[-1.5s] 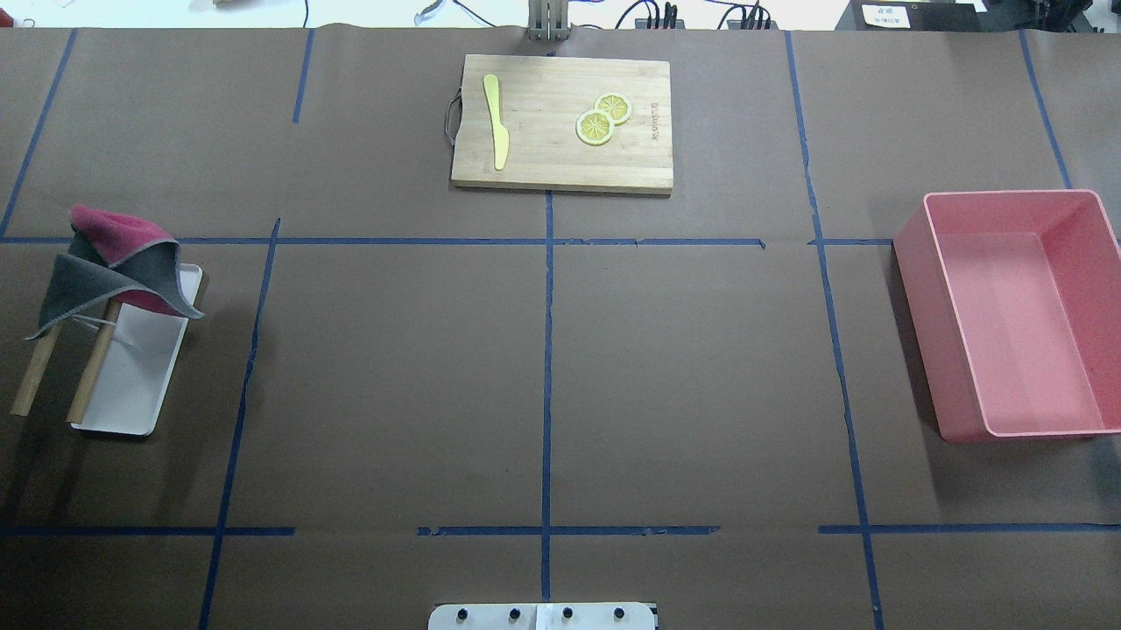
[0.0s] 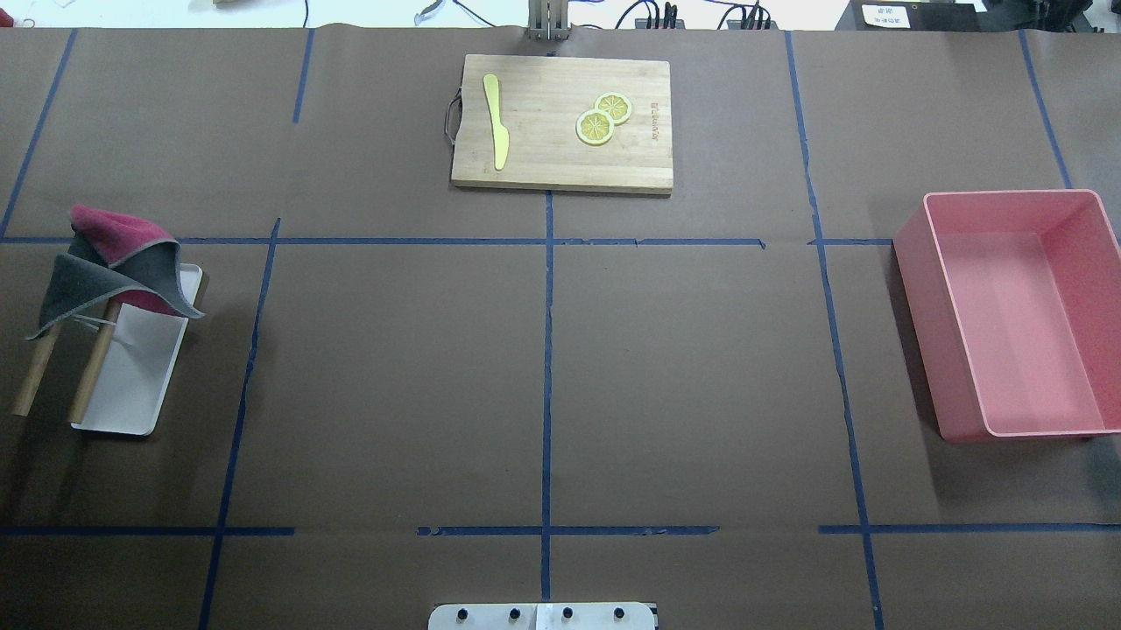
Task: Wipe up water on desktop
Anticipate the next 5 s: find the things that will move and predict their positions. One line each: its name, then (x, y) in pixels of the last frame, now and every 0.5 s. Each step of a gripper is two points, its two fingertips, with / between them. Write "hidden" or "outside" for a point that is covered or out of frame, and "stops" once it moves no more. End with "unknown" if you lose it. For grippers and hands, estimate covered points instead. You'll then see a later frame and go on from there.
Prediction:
pink and grey cloth: (116, 268) (116, 268) (116, 268) (116, 268) (116, 268) (116, 268) (116, 268) (116, 268) (115, 269) (114, 268) (109, 243)
robot's left gripper: outside outside outside/(56, 212) (36, 196)/(91, 187) (50, 199)/(96, 191) (58, 210)/(100, 201) (58, 210)/(100, 201) (57, 213)/(98, 204) (64, 214)/(94, 208) (77, 213)/(81, 213) (55, 190)/(56, 190)

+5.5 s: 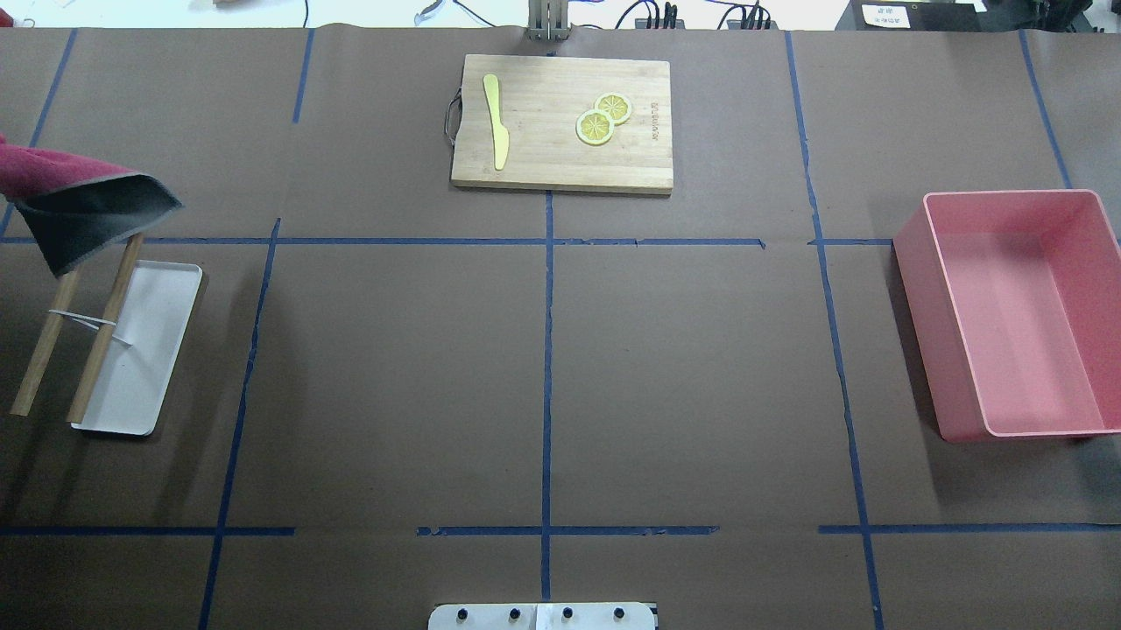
pink and grey cloth: (77, 200) (88, 151) (138, 120) (215, 145) (300, 180) (371, 224) (430, 257) (469, 286) (481, 299) (479, 302) (475, 307)
robot's left gripper: outside outside (70, 49)/(72, 48) (165, 78)/(167, 77) (260, 112)/(262, 111) (338, 165)/(340, 164) (408, 199)/(409, 198) (454, 228)/(456, 227) (470, 246)/(472, 246) stops
robot's right gripper: outside outside (1101, 179)/outside (852, 142)/(913, 138) (641, 216)/(707, 185) (531, 306)/(594, 260) (497, 335)/(557, 279) (489, 327)/(548, 269) (489, 327)/(547, 270) (484, 333)/(541, 278) (485, 329)/(525, 293)

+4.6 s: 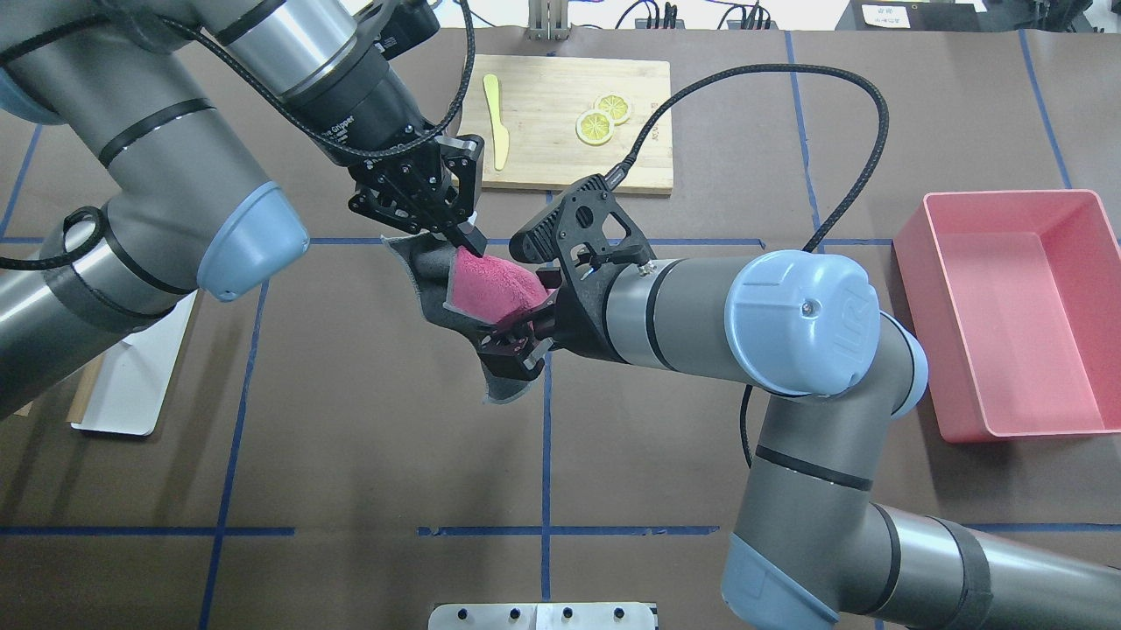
pink and grey cloth: (478, 303) (474, 308) (470, 314) (471, 315) (503, 334) (501, 331) (558, 327) (634, 312) (689, 316) (710, 349) (690, 400)
robot's left gripper: (475, 250)/(477, 250) (470, 251)/(472, 251) (470, 252)/(472, 251) (468, 253)/(473, 251) (434, 254)/(499, 235) (424, 244)/(500, 222) (385, 205)/(460, 179) (332, 150)/(406, 128) (277, 134)/(352, 130) (219, 127)/(294, 134) (192, 127)/(266, 137)
robot's right gripper: (483, 335)/(539, 281) (486, 328)/(521, 296) (499, 314)/(501, 313) (499, 316)/(500, 315) (501, 316)/(502, 315) (506, 315)/(507, 314) (570, 315)/(571, 314) (645, 288)/(646, 288) (722, 287)/(723, 286) (729, 345)/(730, 345) (710, 392)/(711, 392)

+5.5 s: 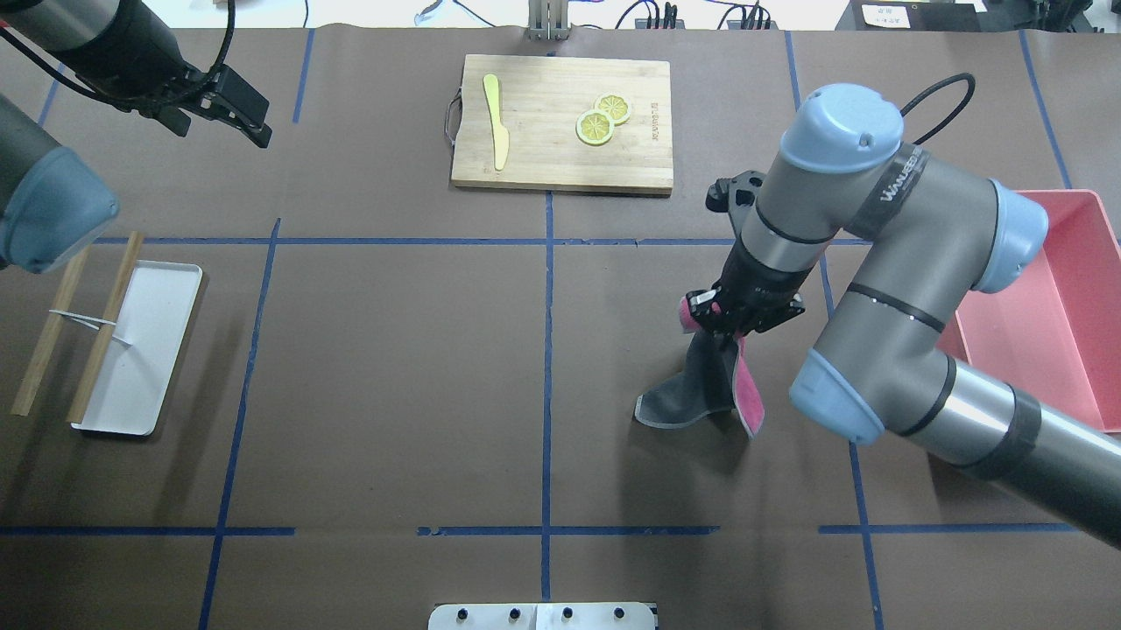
pink and grey cloth: (709, 382) (742, 303) (764, 271) (744, 304) (686, 382) (652, 432) (673, 411) (726, 351) (766, 275) (842, 203) (957, 194)
robot's left gripper: (188, 128)/(263, 139) (188, 129)/(262, 139) (184, 131)/(259, 142) (177, 135)/(252, 146) (168, 132)/(242, 144) (159, 138)/(233, 151) (87, 129)/(161, 146) outside outside outside outside
robot's right gripper: (722, 344)/(723, 344) (775, 269)/(776, 269) (808, 236)/(809, 237) (745, 287)/(747, 287) (678, 382)/(679, 383) (662, 459)/(663, 460) (697, 398)/(699, 399) (760, 324)/(761, 325) (800, 246)/(801, 247) (866, 167)/(867, 167) (1023, 145)/(1025, 145)

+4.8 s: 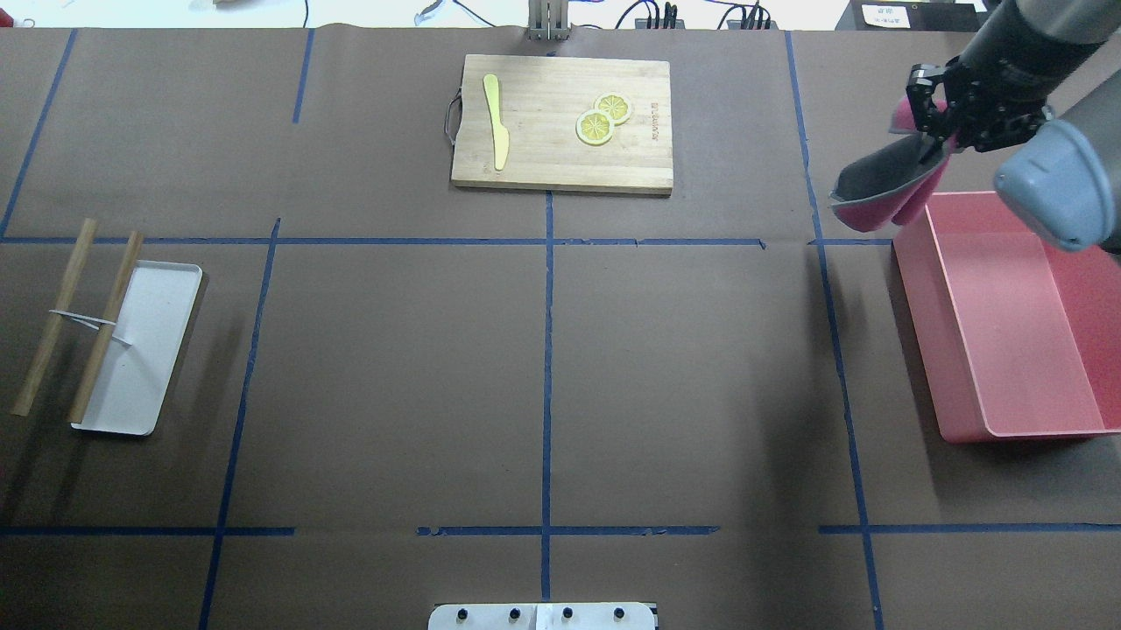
pink and grey cloth: (893, 175) (1025, 214) (1055, 265) (1027, 312) stops
robot's right gripper: (927, 159)/(929, 160) outside outside outside outside outside outside outside outside outside outside

